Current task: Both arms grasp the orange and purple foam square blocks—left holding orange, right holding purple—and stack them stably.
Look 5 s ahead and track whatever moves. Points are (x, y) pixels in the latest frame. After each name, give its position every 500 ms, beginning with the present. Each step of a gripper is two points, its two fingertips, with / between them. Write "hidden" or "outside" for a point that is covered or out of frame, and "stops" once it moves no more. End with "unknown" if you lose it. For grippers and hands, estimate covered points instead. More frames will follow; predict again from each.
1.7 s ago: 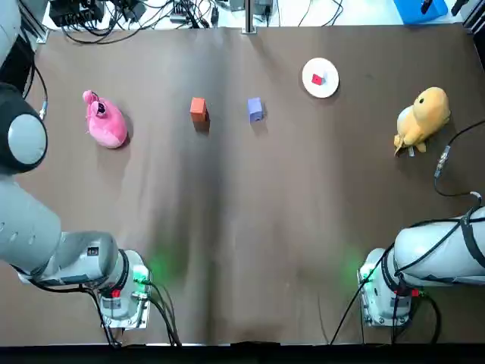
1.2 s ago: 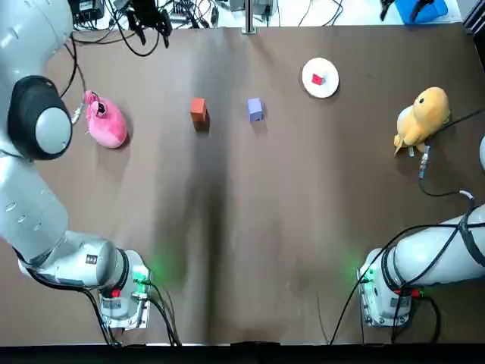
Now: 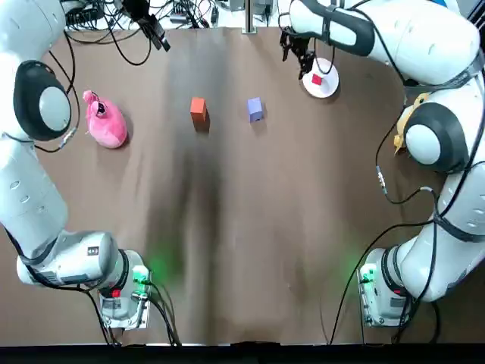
purple foam block: (255, 109) (255, 109) (255, 109) (255, 109) (255, 110) (255, 110) (255, 112) (257, 110) (260, 107) (261, 106) (256, 99)
left gripper: (159, 49)/(168, 50) (172, 55)/(177, 48) (178, 64)/(185, 52) (184, 81)/(190, 63) (189, 100)/(195, 78) (192, 109)/(197, 87) (193, 116)/(199, 93) (194, 117)/(200, 94) (196, 115)/(201, 92) (197, 116)/(202, 94) (199, 118)/(203, 98)
right gripper: (284, 61)/(300, 79) (271, 73)/(283, 93) (261, 85)/(270, 105) (256, 92)/(264, 112) (254, 99)/(260, 119) (253, 103)/(258, 122) (254, 106)/(257, 121) (257, 103)/(259, 116) (260, 99)/(262, 112) (261, 98)/(263, 111) (256, 92)/(259, 105)

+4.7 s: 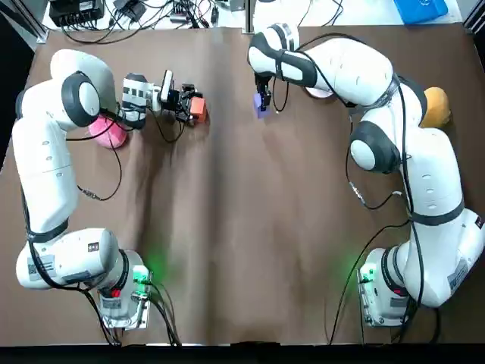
orange foam block: (199, 109) (200, 110) (206, 109) (230, 116) (233, 113) (240, 115) (242, 116) stops
purple foam block: (261, 105) (254, 96) (250, 94) (251, 93) (251, 94) (240, 93) (242, 94) (243, 97) (243, 100) stops
left gripper: (198, 118)/(202, 96) (200, 118)/(204, 99) (208, 117)/(211, 100) (231, 123)/(234, 107) (235, 121)/(237, 104) (242, 121)/(244, 105) (245, 121)/(246, 105) stops
right gripper: (261, 98)/(263, 111) (254, 89)/(257, 102) (250, 87)/(252, 100) (251, 86)/(252, 99) (251, 87)/(252, 100) (239, 88)/(241, 101) (242, 89)/(244, 102) (243, 92)/(244, 104) (243, 95)/(244, 108) stops

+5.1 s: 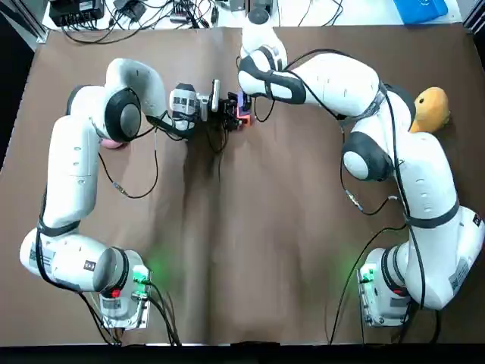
left gripper: (246, 122)/(247, 106) (246, 122)/(247, 106) (246, 122)/(247, 106) (246, 122)/(247, 106) (246, 122)/(247, 106) (246, 122)/(247, 106) (246, 122)/(247, 105) (245, 123)/(246, 103) (244, 125)/(245, 100) (243, 124)/(243, 99) (240, 122)/(241, 97)

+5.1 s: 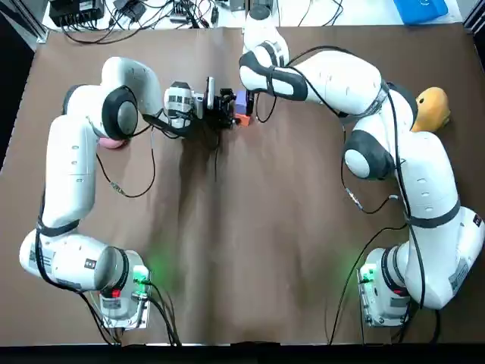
left gripper: (239, 121)/(240, 97) (235, 119)/(237, 95) (227, 112)/(229, 88) (213, 98)/(216, 73) (206, 81)/(208, 60) (198, 65)/(199, 48) (191, 53)/(193, 40) (185, 47)/(189, 38) (174, 47)/(182, 40) (158, 53)/(172, 46) (140, 53)/(161, 48)
right gripper: (246, 94)/(249, 115) (249, 90)/(252, 111) (254, 83)/(256, 103) (263, 68)/(265, 87) (304, 42)/(313, 56) (346, 16)/(360, 25) (371, 0)/(389, 7) outside outside outside (428, 12)/(460, 11)

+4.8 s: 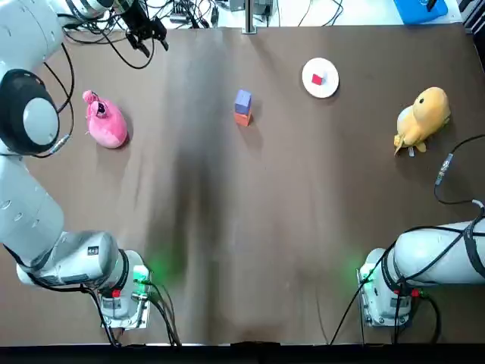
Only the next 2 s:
left gripper: (149, 56)/(167, 49) (128, 46)/(151, 45) (104, 23)/(136, 21) (93, 21)/(126, 19) (87, 20)/(120, 17)

